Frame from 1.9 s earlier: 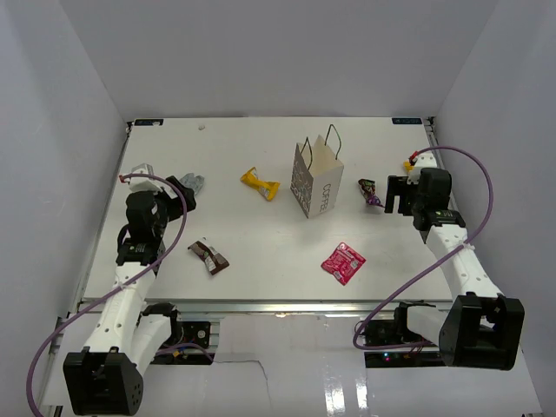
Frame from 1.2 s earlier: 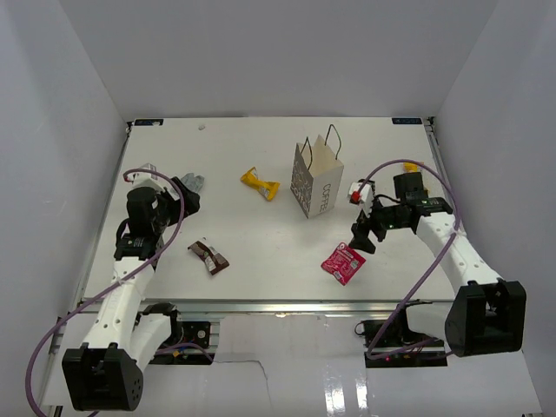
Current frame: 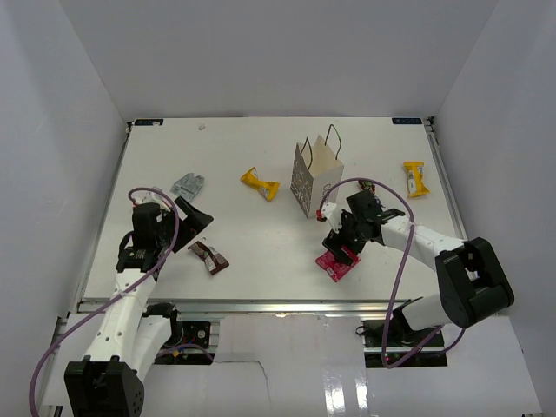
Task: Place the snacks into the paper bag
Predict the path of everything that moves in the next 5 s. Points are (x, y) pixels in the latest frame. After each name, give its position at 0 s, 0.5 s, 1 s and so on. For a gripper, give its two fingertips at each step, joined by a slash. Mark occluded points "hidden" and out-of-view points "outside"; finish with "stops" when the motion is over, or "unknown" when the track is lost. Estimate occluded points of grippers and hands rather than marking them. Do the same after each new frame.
red snack packet: (337, 262) (334, 263) (333, 276) (333, 277) (333, 275) (331, 272) (313, 220) (319, 147) (322, 128) hidden hidden
robot's left gripper: (193, 233)/(211, 217) (193, 234)/(211, 218) (197, 231)/(215, 218) (199, 231)/(217, 218) (199, 232)/(217, 219) (200, 233)/(217, 220) (200, 233)/(218, 220) (200, 233)/(218, 220) (200, 232)/(218, 220) (196, 241)/(213, 224) (190, 262)/(206, 243)
robot's right gripper: (337, 260)/(348, 240) (335, 256)/(336, 254) (334, 257)/(334, 257) (331, 265)/(333, 251) (331, 262)/(331, 258) (326, 258)/(326, 258) (312, 208)/(312, 208) (328, 107)/(328, 106) (329, 117)/(329, 117) (321, 141)/(331, 130) (332, 159)/(347, 136)

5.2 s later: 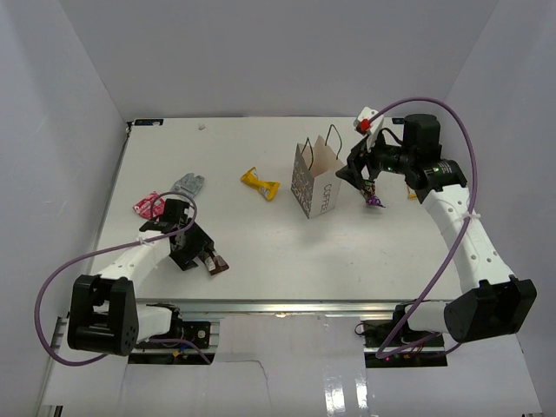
brown snack bar: (208, 256) (218, 244) (261, 167) (305, 126) (321, 118) (321, 125) hidden hidden hidden hidden hidden
purple candy packet: (370, 193) (370, 193) (370, 193) (370, 193) (370, 193) (370, 193) (370, 193) (370, 194) (369, 196) (366, 198) (372, 181)
robot's left gripper: (196, 263)/(211, 248) (213, 239)/(215, 237) (258, 161)/(260, 160) (318, 111)/(320, 111) (322, 114)/(324, 115) (317, 125)/(324, 128) (312, 116)/(331, 124) (245, 135)/(272, 146) (225, 199)/(249, 200) (229, 207)/(252, 204) (229, 210)/(252, 207)
robot's right gripper: (336, 172)/(351, 151) (341, 189)/(356, 169) (349, 188)/(365, 169) (353, 191)/(369, 173) (353, 191)/(369, 173) (353, 191)/(370, 174) (358, 190)/(382, 176) (367, 192)/(387, 189) (367, 192)/(381, 190) (365, 193)/(366, 193) (378, 170)/(378, 169)

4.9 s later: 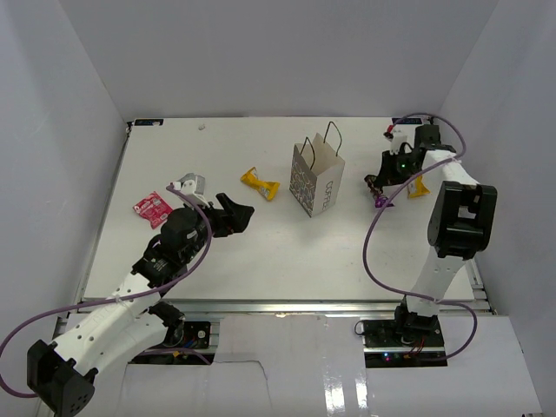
purple candy packet: (378, 191) (356, 155) (334, 139) (315, 145) hidden hidden hidden hidden hidden hidden hidden
yellow snack bar: (260, 183) (260, 183) (260, 183) (260, 183) (260, 183) (260, 183) (258, 186) (262, 162) (290, 112) (313, 123) (322, 145)
robot's left gripper: (229, 210)/(252, 207) (230, 210)/(252, 207) (228, 212)/(251, 208) (228, 214)/(250, 210) (235, 208)/(254, 190) (244, 190)/(258, 170) (253, 191)/(257, 186) (257, 162)/(258, 161) (305, 104)/(307, 104) (323, 122)/(324, 122) (312, 131)/(327, 134)
robot's right gripper: (375, 184)/(375, 184) (367, 128)/(368, 128) (318, 119)/(319, 118) (310, 127)/(314, 123) (319, 130)/(336, 111) (367, 166)/(385, 151) (363, 183)/(379, 170) (363, 184)/(379, 172) (363, 185)/(378, 174) (368, 186)/(384, 175) (377, 181)/(395, 172)

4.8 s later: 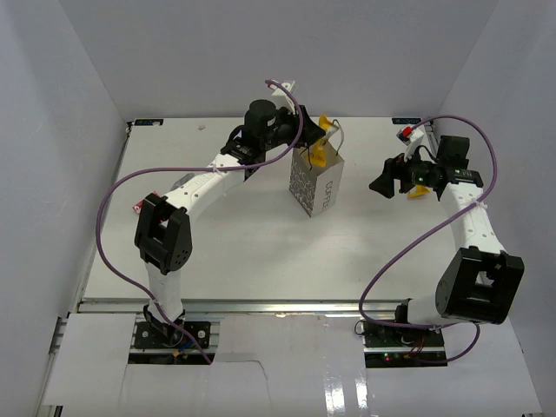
yellow snack bar: (322, 141) (321, 152) (319, 163) stops
yellow snack bar: (415, 179) (415, 179) (415, 179) (415, 181) (409, 168) (355, 137) (323, 129) (310, 145) (310, 156) (315, 162) (317, 164)
robot's left gripper: (317, 130)/(325, 132) (308, 116)/(328, 122) (240, 150)/(267, 157) (211, 194)/(236, 193) (215, 207)/(239, 202) (218, 214)/(242, 208) (215, 218)/(238, 211) (215, 219)/(238, 212) (216, 215)/(240, 206) (180, 202)/(200, 185) (179, 178)/(202, 170)
robot's right gripper: (370, 185)/(386, 174) (392, 180)/(415, 176) (408, 167)/(432, 165) (413, 176)/(420, 175) (401, 167)/(404, 166) (342, 123)/(344, 119) (304, 119)/(307, 115) (304, 118)/(310, 110) (304, 119)/(312, 109) (364, 141)/(379, 127) (367, 187)/(381, 177)

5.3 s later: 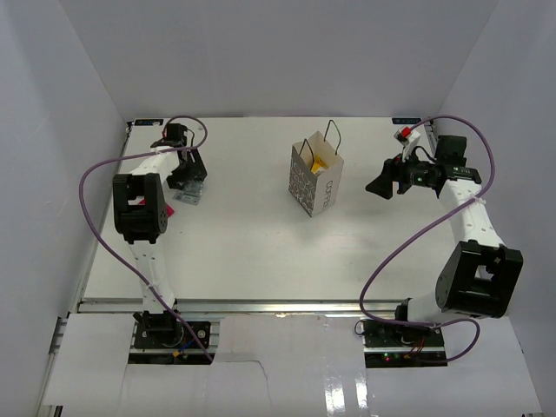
gray snack packet: (189, 189) (190, 189) (242, 148) (309, 104) (317, 126) (315, 148) hidden hidden hidden hidden hidden
robot's left gripper: (181, 187)/(201, 180) (190, 188)/(194, 187) (247, 141)/(250, 139) (316, 94)/(318, 93) (323, 125)/(325, 124) (319, 141)/(325, 138) (320, 117)/(329, 116) (202, 149)/(229, 142) (145, 236)/(166, 218) (146, 227)/(165, 210) (156, 213)/(159, 210)
robot's right gripper: (366, 187)/(380, 176) (366, 186)/(380, 176) (367, 180)/(381, 170) (368, 179)/(381, 169) (368, 180)/(382, 169) (368, 180)/(381, 170) (367, 181)/(380, 170) (336, 237)/(337, 216) (327, 242)/(326, 221) stops

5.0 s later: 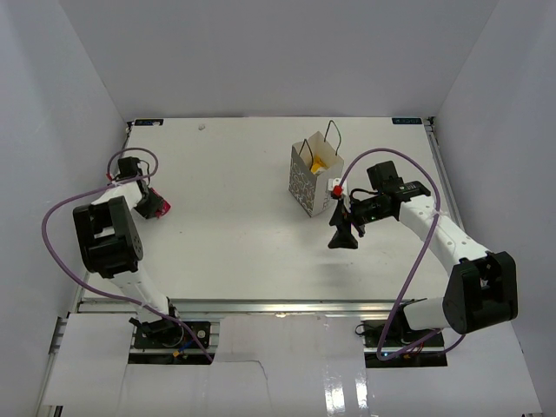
red snack packet: (155, 203) (199, 208) (242, 215) (252, 219) (251, 222) (252, 221) (255, 211) (273, 173) (319, 121) (316, 162) (315, 162)
robot's left gripper: (154, 214)/(159, 210) (193, 213)/(194, 212) (250, 230)/(251, 229) (255, 228)/(256, 227) (254, 232)/(255, 231) (255, 231)/(256, 230) (255, 229)/(259, 228) (248, 207)/(257, 212) (233, 207)/(249, 211) (230, 210)/(246, 213) (219, 194)/(240, 195)
robot's right gripper: (328, 245)/(329, 224) (322, 241)/(321, 220) (265, 243)/(273, 224) (250, 214)/(266, 209) (252, 201)/(272, 191) (253, 215)/(271, 205) (256, 211)/(257, 211) (268, 167)/(268, 166) (321, 109)/(322, 108) (313, 138)/(325, 122) (364, 119)/(392, 106)

